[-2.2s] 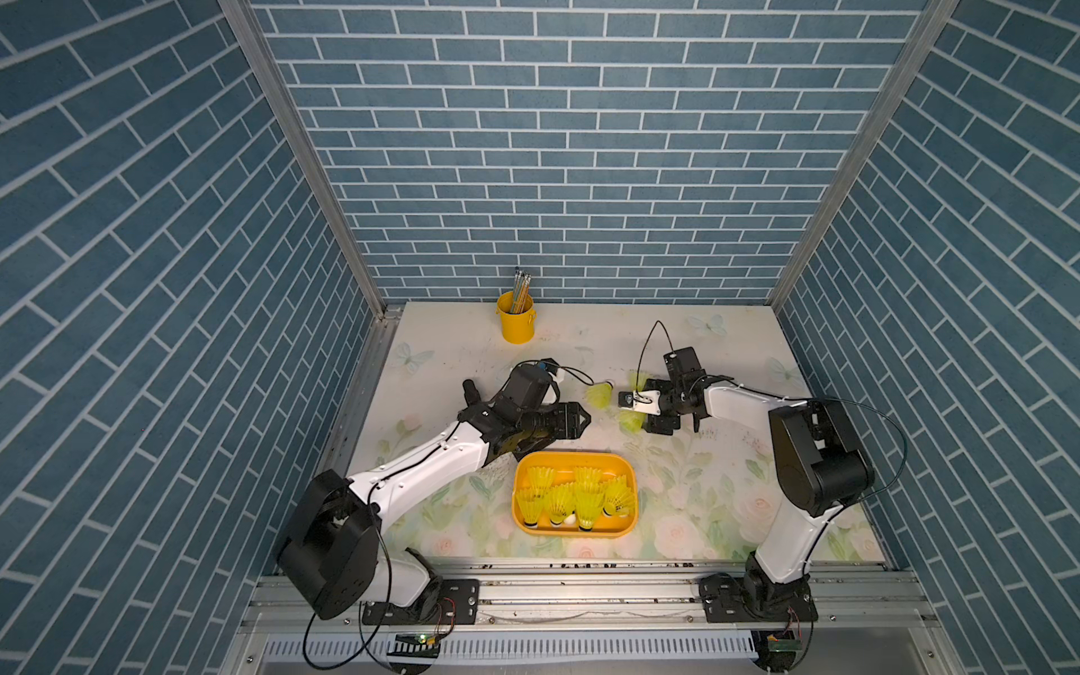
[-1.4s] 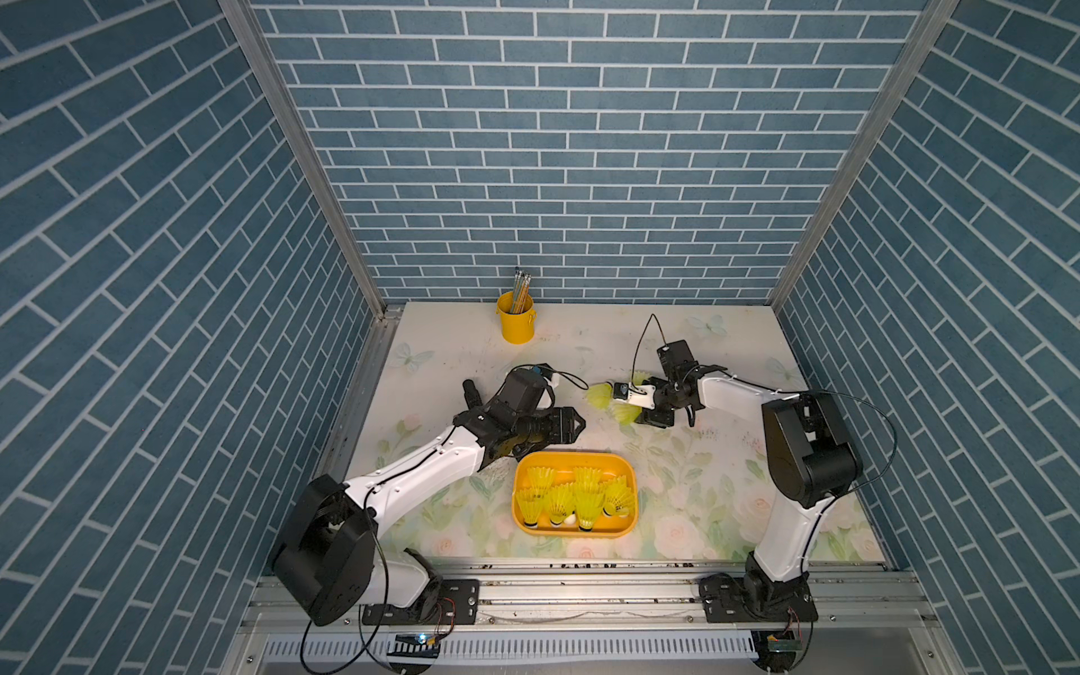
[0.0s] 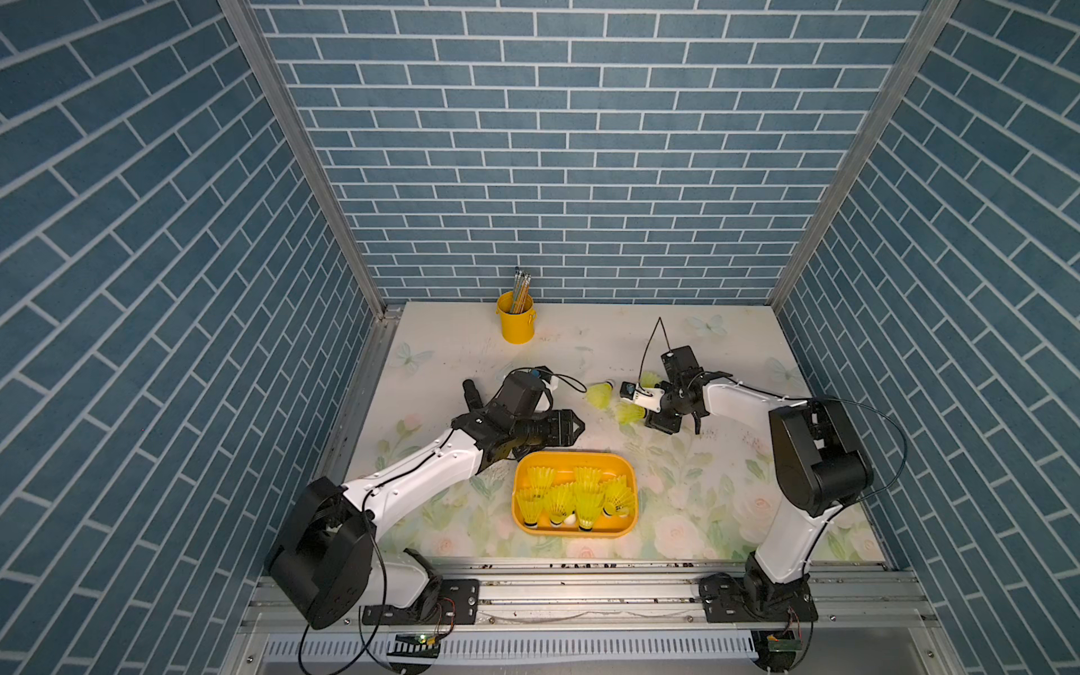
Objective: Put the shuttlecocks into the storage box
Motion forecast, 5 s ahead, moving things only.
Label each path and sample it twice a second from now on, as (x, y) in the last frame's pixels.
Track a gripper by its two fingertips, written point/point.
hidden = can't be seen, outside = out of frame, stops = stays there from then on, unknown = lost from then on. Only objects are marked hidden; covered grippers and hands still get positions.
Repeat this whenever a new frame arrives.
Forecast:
yellow shuttlecock: (634, 413) (629, 407) (629, 409) (633, 407) (624, 410) (625, 447) (623, 469) (620, 482) stops
robot's left gripper: (559, 427)/(583, 426) (560, 429)/(584, 428) (564, 433)/(588, 433) (568, 426)/(591, 424) (558, 425)/(583, 424) (563, 462)/(590, 467) (567, 479)/(594, 486) stops
robot's right gripper: (646, 425)/(651, 405) (639, 418)/(642, 403) (636, 421)/(639, 412) (638, 422)/(643, 414) (624, 423)/(632, 416) (621, 463)/(629, 460) (620, 491)/(629, 490) (616, 500)/(629, 499) (616, 494)/(633, 492) stops

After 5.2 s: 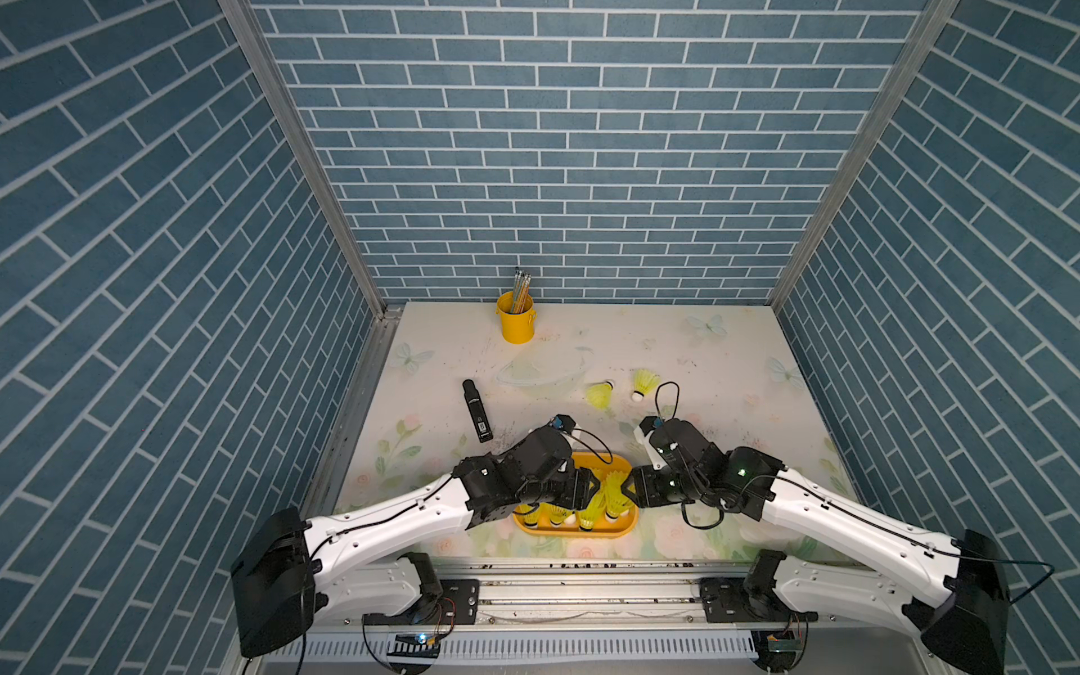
yellow shuttlecock: (643, 383) (643, 383) hidden hidden hidden hidden hidden hidden hidden (593, 424) (565, 460)
robot's left gripper: (572, 479)/(599, 486) (570, 439)/(597, 441) (571, 405)/(598, 404) (577, 396)/(606, 396) (574, 389)/(601, 387) (574, 389)/(602, 387) (574, 390)/(601, 388) (575, 390)/(601, 388) (569, 394)/(597, 393) (535, 420)/(565, 419) (505, 460)/(536, 456)
robot's right gripper: (622, 489)/(640, 487) (645, 413)/(665, 410) (642, 396)/(664, 398) (633, 384)/(654, 391) (633, 385)/(651, 394) (633, 390)/(647, 397) (635, 392)/(644, 396) (637, 393)/(646, 397) (634, 393)/(644, 396) (588, 433)/(598, 432) (552, 493)/(562, 490)

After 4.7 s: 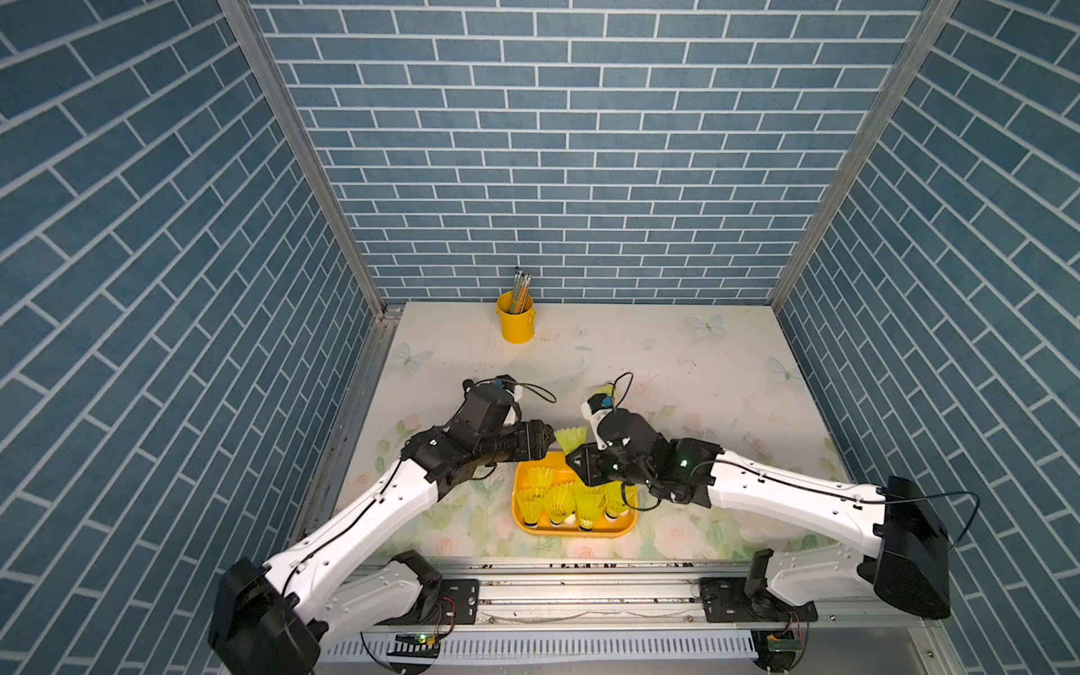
yellow shuttlecock: (572, 444) (560, 472) (555, 485) (556, 489) (557, 494) stops
yellow shuttlecock: (604, 397) (625, 397) (639, 389) (648, 378) hidden hidden hidden hidden hidden hidden hidden
robot's left gripper: (522, 438)/(552, 436) (501, 468)/(531, 464) (499, 476)/(529, 472) (502, 476)/(532, 471) (507, 473)/(536, 468) (520, 457)/(550, 454) (544, 396)/(574, 394) (556, 371)/(583, 370) stops
robot's right gripper: (568, 459)/(577, 457) (551, 494)/(561, 492) (552, 499)/(562, 496) (551, 500)/(567, 496) (559, 473)/(576, 470) (598, 398)/(620, 402) (619, 358)/(638, 369) (626, 357)/(645, 374) (625, 356)/(640, 370) (629, 360)/(637, 368) (632, 366)/(640, 372)

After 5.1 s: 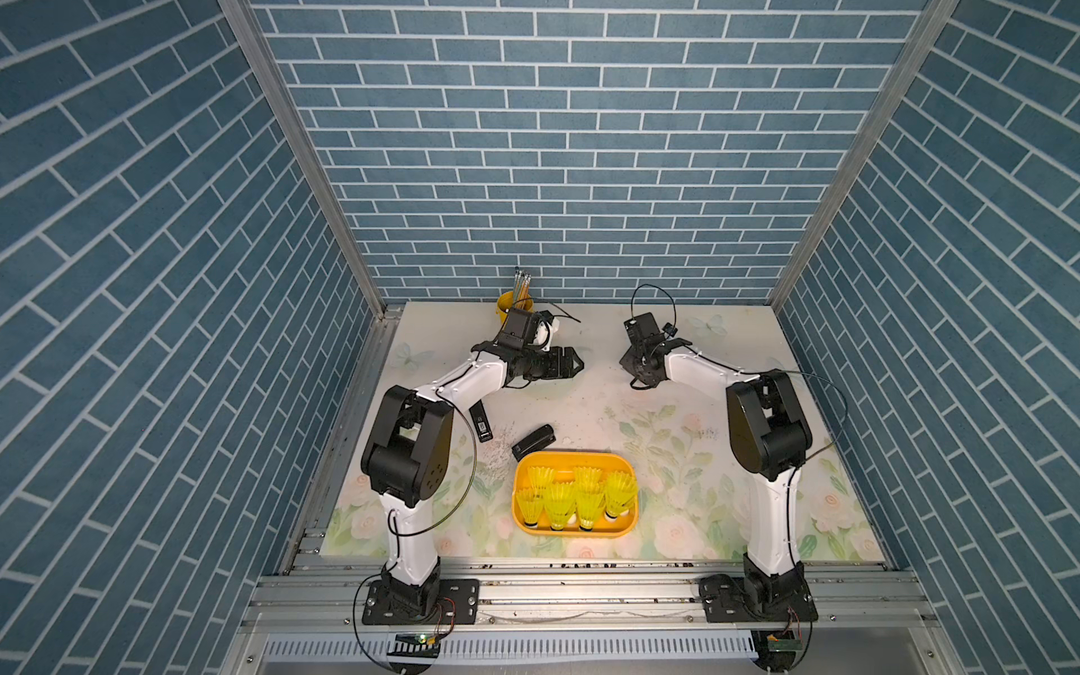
yellow shuttlecock: hidden hidden (570, 402) (545, 435) (529, 461) (527, 473) (528, 482) (528, 491) stops
robot's left gripper: (556, 367)/(582, 365) (534, 386)/(563, 383) (502, 418)/(534, 414) (480, 460)/(513, 453) (478, 476)/(511, 468) (479, 481)/(512, 473) (480, 479)/(512, 471) (482, 477)/(514, 469) (485, 474)/(517, 466) (481, 438)/(520, 427) (425, 392)/(470, 378)
robot's right gripper: (632, 364)/(639, 369) (597, 373)/(607, 376) (556, 423)/(566, 422) (532, 458)/(542, 456) (527, 486)/(537, 483) (524, 489)/(535, 485) (521, 491)/(536, 486) (528, 484)/(544, 480) (546, 451)/(564, 447) (632, 385)/(673, 388) (713, 389)/(758, 397)

